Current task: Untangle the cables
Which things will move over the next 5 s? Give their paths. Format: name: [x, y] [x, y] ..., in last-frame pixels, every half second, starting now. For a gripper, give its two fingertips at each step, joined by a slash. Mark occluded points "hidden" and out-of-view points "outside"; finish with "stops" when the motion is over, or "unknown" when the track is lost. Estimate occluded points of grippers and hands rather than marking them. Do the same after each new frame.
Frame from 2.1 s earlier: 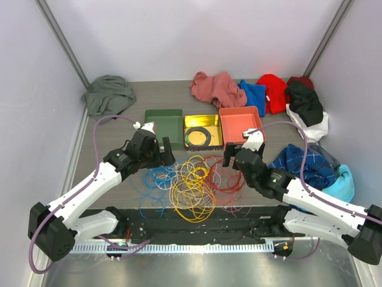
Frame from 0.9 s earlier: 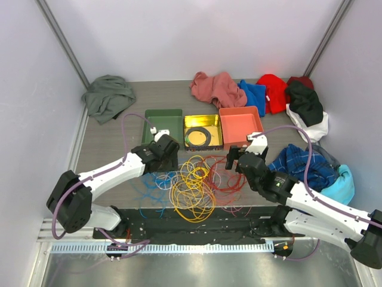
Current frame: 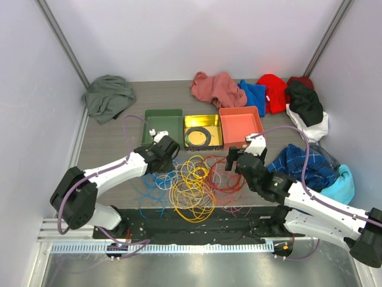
thin blue cable: [167, 172] [170, 144] [173, 113] [164, 122] [160, 130] stops
robot's left gripper: [167, 168]/[169, 168] [159, 134]/[159, 134] [142, 85]/[142, 85] [157, 115]/[157, 115] [158, 119]/[160, 118] [142, 122]/[163, 117] [157, 170]/[174, 167] [161, 172]/[172, 169] [155, 178]/[167, 173] [156, 185]/[164, 182] [155, 176]/[156, 176]
robot's right gripper: [229, 157]/[249, 157] [227, 156]/[247, 156] [224, 152]/[243, 152] [231, 150]/[249, 151] [231, 154]/[250, 155] [229, 157]/[247, 157] [225, 159]/[243, 159] [226, 160]/[243, 160] [224, 161]/[242, 162] stops

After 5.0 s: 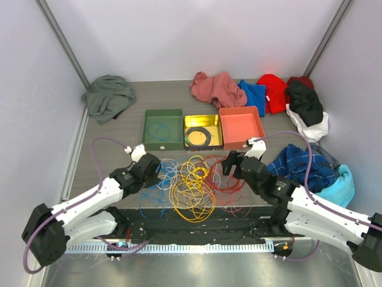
thin blue cable: [153, 189] [154, 188] [154, 190] [154, 190] [154, 188] [153, 175] [145, 144] [127, 115] [146, 114] [158, 118] [154, 122]
thin blue cable: [155, 191] [155, 190] [155, 192] [155, 192] [155, 191] [153, 179] [150, 153] [143, 136] [160, 134] [166, 133] [156, 140]
robot's left gripper: [156, 177]/[156, 177] [147, 161]/[153, 159] [156, 179]/[165, 176] [157, 184]/[166, 181] [160, 181]/[161, 181] [152, 149]/[152, 149] [140, 109]/[140, 109] [115, 68]/[115, 68] [156, 82]/[156, 82] [157, 87]/[157, 87] [161, 91]/[161, 91]
robot's right gripper: [223, 162]/[240, 162] [222, 163]/[239, 163] [222, 162]/[239, 163] [222, 163]/[239, 163] [221, 163]/[239, 164] [222, 163]/[239, 163] [221, 159]/[239, 160] [221, 157]/[237, 158] [195, 137]/[211, 132] [169, 153]/[184, 142] [159, 152]/[174, 141]

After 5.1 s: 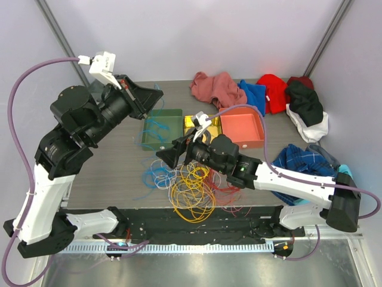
thin blue cable: [154, 123] [158, 124] [161, 125] [165, 124] [166, 125] [166, 124] [155, 112] [123, 81] [136, 93] [153, 112] [162, 124]
thin blue cable: [155, 141] [163, 141] [165, 142] [168, 143] [168, 145] [170, 146] [189, 155] [217, 184] stops
robot's left gripper: [162, 91]/[162, 91] [163, 93]/[163, 93] [165, 95]/[166, 95] [166, 95]/[166, 95] [173, 94]/[173, 94] [175, 98]/[175, 98] [153, 88]/[154, 88] [108, 38]/[108, 38] [164, 64]/[164, 64] [161, 80]/[162, 80] [166, 94]/[167, 94]
robot's right gripper: [158, 152]/[173, 141] [159, 147]/[175, 138] [169, 145]/[185, 135] [174, 151]/[188, 143] [150, 159]/[163, 149] [159, 147]/[159, 147] [199, 143]/[199, 143] [223, 174]/[223, 174] [224, 174]/[224, 174] stops

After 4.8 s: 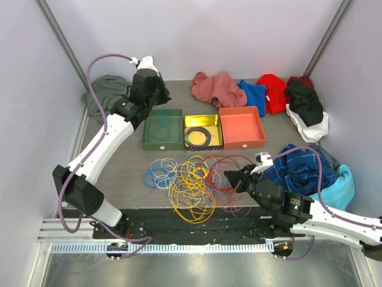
thin blue cable: [162, 123] [163, 126] [163, 129] stops
thin blue cable: [219, 187] [218, 183] [217, 180] [215, 173] [207, 146] [199, 129] [177, 108] [170, 86] [170, 82] [165, 92] [164, 110]
robot's left gripper: [167, 91]/[167, 91] [166, 103]/[166, 103] [151, 102]/[171, 96] [165, 131]/[181, 129] [171, 131]/[185, 134] [174, 130]/[186, 136] [142, 145]/[156, 141] [126, 174]/[138, 166] [127, 175]/[139, 167] [129, 177]/[141, 169] [130, 177]/[142, 169]
robot's right gripper: [226, 172]/[226, 172] [226, 172]/[226, 172] [225, 173]/[225, 173] [215, 147]/[215, 147] [200, 105]/[200, 105] [191, 107]/[191, 107] [169, 77]/[169, 77] [160, 32]/[160, 32] [154, 30]/[154, 30] [144, 39]/[144, 39] [146, 84]/[146, 84]

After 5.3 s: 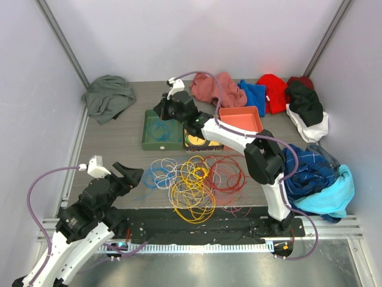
robot's left gripper: [130, 177]/[142, 169] [131, 176]/[143, 168] [136, 175]/[148, 167] [139, 174]/[152, 166] [141, 172]/[154, 165] [142, 172]/[155, 165] [140, 172]/[152, 165] [137, 174]/[150, 167] [138, 173]/[151, 166] [139, 172]/[153, 165] [144, 173]/[157, 166]
robot's right gripper: [155, 108]/[155, 108] [155, 112]/[168, 109] [177, 117]/[192, 115] [192, 123]/[206, 122] [194, 125]/[203, 125] [198, 125]/[198, 125] [174, 110]/[174, 110] [171, 124]/[171, 124] [172, 126]/[184, 122] [187, 121]/[199, 119] [217, 150]/[225, 148]

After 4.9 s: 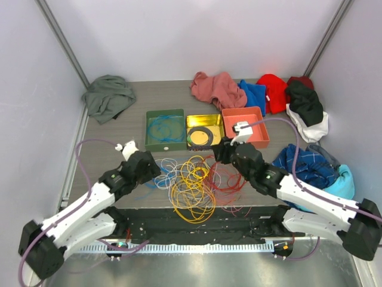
thin blue cable: [158, 176] [158, 176] [159, 168] [160, 157] [152, 127] [151, 101] [158, 114] [164, 126] stops
robot's left gripper: [144, 174]/[158, 168] [144, 171]/[153, 166] [149, 172]/[155, 169] [146, 148]/[146, 148] [126, 112]/[126, 112] [133, 81]/[133, 81] [149, 91]/[149, 91] [154, 109]/[155, 109] [139, 111]/[155, 105] [130, 146]/[143, 139] [139, 174]/[150, 167]
robot's right gripper: [214, 145]/[222, 144] [222, 155]/[230, 153] [222, 157]/[230, 156] [223, 158]/[230, 157] [222, 156]/[229, 155] [227, 158]/[234, 157] [233, 159]/[240, 158] [234, 160]/[242, 160] [234, 161]/[241, 160] [233, 161]/[240, 161] [232, 163]/[239, 162]

